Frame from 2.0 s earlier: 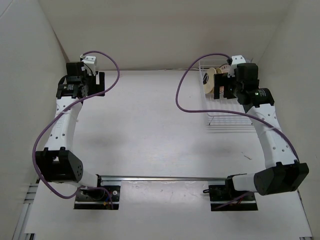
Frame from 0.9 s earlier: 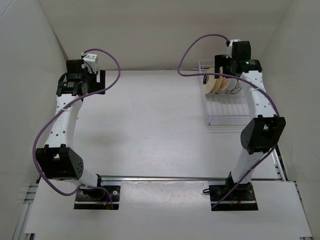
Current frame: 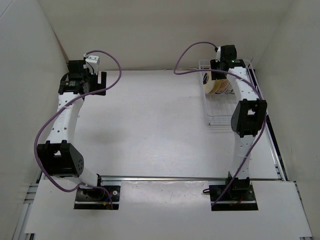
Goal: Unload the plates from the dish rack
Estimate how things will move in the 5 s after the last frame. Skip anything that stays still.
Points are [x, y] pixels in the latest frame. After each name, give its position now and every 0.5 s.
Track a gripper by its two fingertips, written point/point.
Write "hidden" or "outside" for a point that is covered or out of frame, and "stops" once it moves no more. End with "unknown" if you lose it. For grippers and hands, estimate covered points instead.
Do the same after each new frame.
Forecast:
cream plate with dark patch: [210, 80] [210, 80] [210, 76] [206, 65] [181, 72] [157, 92] [148, 98] [147, 100] [150, 100] [150, 99] [144, 98]
robot's left gripper: [87, 88]/[104, 90] [87, 90]/[104, 92] [87, 91]/[104, 93] [89, 91]/[106, 93] [104, 90]/[119, 92] [122, 92]/[130, 93] [126, 95]/[132, 94] [125, 95]/[131, 94] [127, 95]/[131, 95] [129, 98]/[132, 97] [130, 101]/[133, 99]
robot's right gripper: [214, 79]/[221, 78] [215, 80]/[215, 80] [215, 77]/[216, 77] [222, 58]/[222, 58] [196, 62]/[196, 62] [165, 91]/[166, 91] [153, 97]/[153, 97] [160, 95]/[160, 95] [160, 97]/[160, 97] [158, 97]/[158, 97] [153, 95]/[153, 95]

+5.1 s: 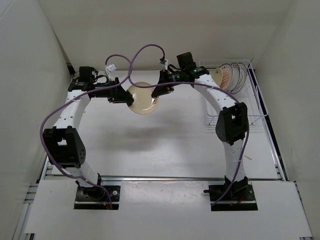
cream plate with dark patch: [143, 98] [138, 96] [124, 89] [109, 82] [107, 84] [107, 88] [101, 90] stops
robot's left gripper: [131, 101]/[134, 100] [133, 101]/[133, 101] [119, 93]/[120, 92] [104, 88]/[104, 87] [104, 91]/[105, 90] [101, 94]/[105, 85] [94, 95]/[101, 86] [88, 98]/[98, 90] [84, 81]/[96, 74] [101, 75]/[115, 74] [100, 81]/[114, 81]
robot's right gripper: [152, 95]/[152, 96] [149, 96]/[151, 96] [174, 93]/[182, 94] [208, 104]/[221, 104] [243, 117]/[260, 117] [244, 122]/[262, 121] [242, 124]/[259, 123] [240, 121]/[256, 121] [244, 87]/[262, 87] [230, 84]/[238, 83] [220, 80]/[231, 79]

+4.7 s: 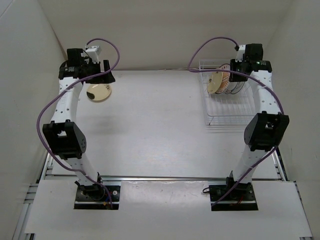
cream plate with small rim motifs: [215, 81] [215, 81] [215, 81] [215, 81] [216, 79] [217, 73] [204, 71] [173, 87] [155, 93] [151, 93] [150, 92]
robot's left gripper: [101, 80]/[115, 80] [100, 82]/[114, 82] [100, 84]/[114, 85] [100, 87]/[114, 87] [101, 88]/[115, 88] [103, 88]/[116, 88] [104, 87]/[117, 87] [118, 85]/[126, 85] [133, 90]/[139, 89] [140, 92]/[142, 91] [140, 91]/[141, 91]
robot's right gripper: [230, 80]/[235, 80] [217, 81]/[228, 80] [217, 80]/[226, 78] [221, 78]/[222, 78] [221, 76]/[222, 76] [227, 66]/[227, 65] [222, 56]/[222, 56] [185, 78]/[185, 78] [162, 91]/[162, 91] [161, 89]/[161, 89] [158, 88]/[163, 89]

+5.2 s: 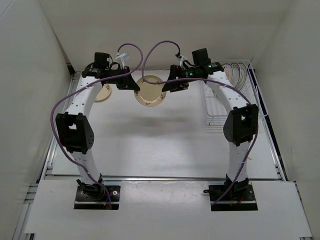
cream plate with small rim motifs: [150, 91] [125, 80] [108, 83] [99, 90] stops
robot's left gripper: [139, 89]/[139, 88] [116, 79]/[116, 79] [94, 88]/[94, 87] [91, 94]/[91, 94] [89, 95]/[91, 92] [83, 99]/[92, 89] [81, 83]/[94, 75] [99, 77]/[112, 75] [103, 83]/[115, 81] [103, 85]/[115, 83] [103, 86]/[116, 85]
robot's right gripper: [162, 90]/[170, 91] [182, 89]/[191, 88] [201, 106]/[214, 104] [205, 110]/[219, 106] [205, 110]/[219, 106] [205, 109]/[219, 105] [224, 81]/[242, 80] [224, 78]/[237, 78] [224, 78]/[234, 77] [229, 77]/[235, 77] [232, 75]/[232, 75]

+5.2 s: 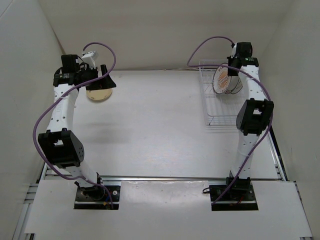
white plate with orange sunburst: [222, 79] [226, 70] [211, 63] [174, 81] [153, 98] [149, 98] [151, 96] [151, 96] [150, 91] [146, 85] [147, 88]
robot's left gripper: [103, 86]/[116, 85] [104, 86]/[116, 85] [105, 86]/[117, 84] [114, 85]/[122, 84] [125, 88]/[130, 87] [135, 94]/[140, 92] [137, 93]/[137, 93] [138, 94]/[138, 94] [136, 87]/[136, 87] [131, 85]/[132, 85] [136, 90]/[136, 89]
robot's right gripper: [231, 74]/[231, 74] [235, 66]/[235, 66] [230, 54]/[230, 54] [185, 80]/[185, 80] [165, 91]/[165, 91] [160, 90]/[160, 90] [164, 88]/[164, 88] [164, 88]/[164, 88] [173, 86]/[180, 86] [192, 87]/[202, 86] [205, 99]/[217, 96]

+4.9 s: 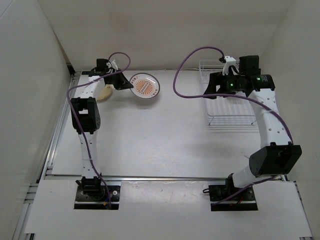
white plate with orange sunburst: [145, 86] [150, 93] stops
white plate with dark green rim: [231, 79] [231, 79] [231, 79] [231, 79] [231, 79] [231, 79] [231, 78] [231, 77] [228, 75] [229, 67] [205, 63]
robot's left gripper: [133, 87]/[133, 87] [139, 94]/[139, 94] [132, 94]/[141, 89] [122, 74]/[134, 72] [123, 72]/[135, 73] [124, 79]/[136, 81] [124, 82]/[137, 84] [126, 83]/[138, 85] [128, 83]/[139, 85] stops
robot's right gripper: [203, 96]/[216, 93] [206, 100]/[219, 97] [206, 102]/[220, 99] [238, 86]/[250, 86] [241, 78]/[246, 78] [239, 78]/[245, 78] [240, 77]/[240, 77] [237, 75]/[237, 75] [233, 74]/[233, 74] [239, 62]/[239, 62] [220, 60]/[220, 60]

